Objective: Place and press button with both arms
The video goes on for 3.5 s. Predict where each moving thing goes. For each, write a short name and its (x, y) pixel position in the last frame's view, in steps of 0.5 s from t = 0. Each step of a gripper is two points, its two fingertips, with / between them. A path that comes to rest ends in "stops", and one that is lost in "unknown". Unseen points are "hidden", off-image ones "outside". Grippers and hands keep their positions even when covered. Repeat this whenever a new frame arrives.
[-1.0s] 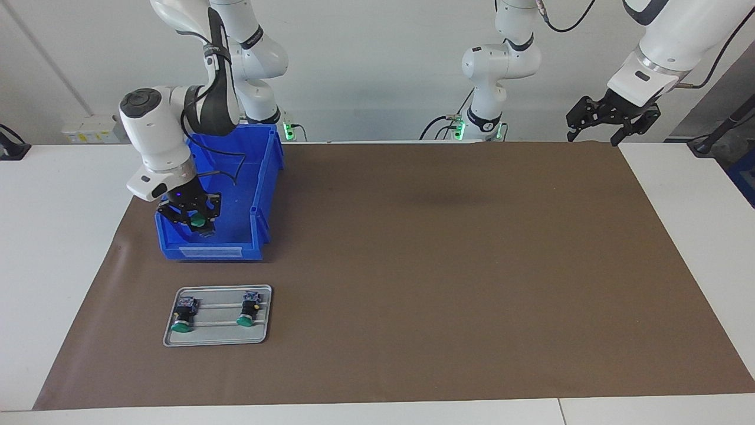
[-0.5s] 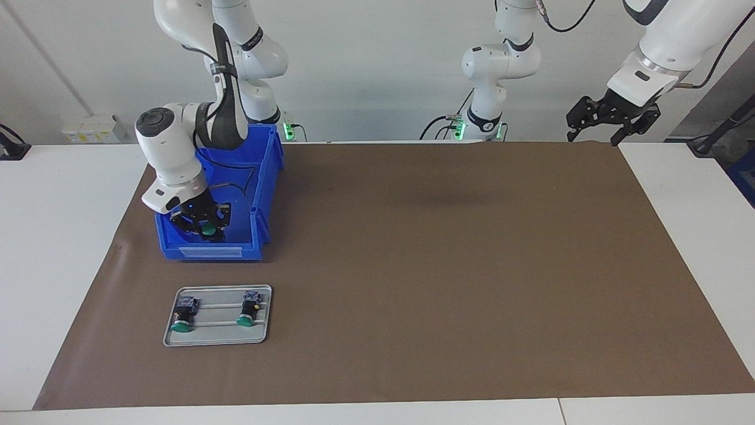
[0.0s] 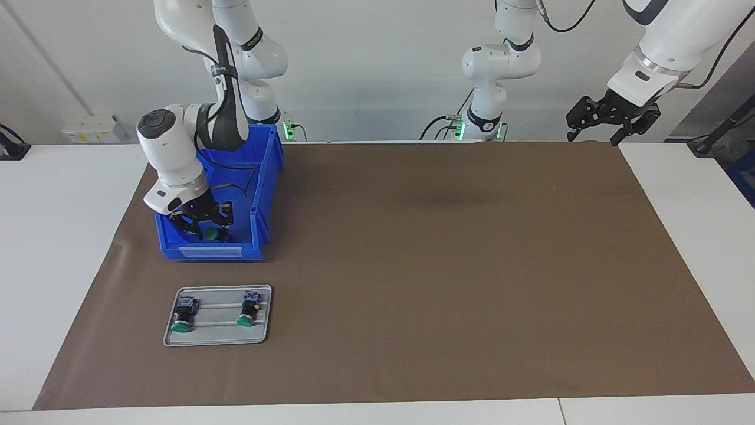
robot's right gripper: (200, 237)/(227, 233) (190, 236)/(226, 231) (163, 219)/(203, 219) (132, 170)/(174, 175) (131, 152)/(173, 157) (135, 150)/(176, 154) (139, 150)/(181, 154) (144, 149)/(187, 154)

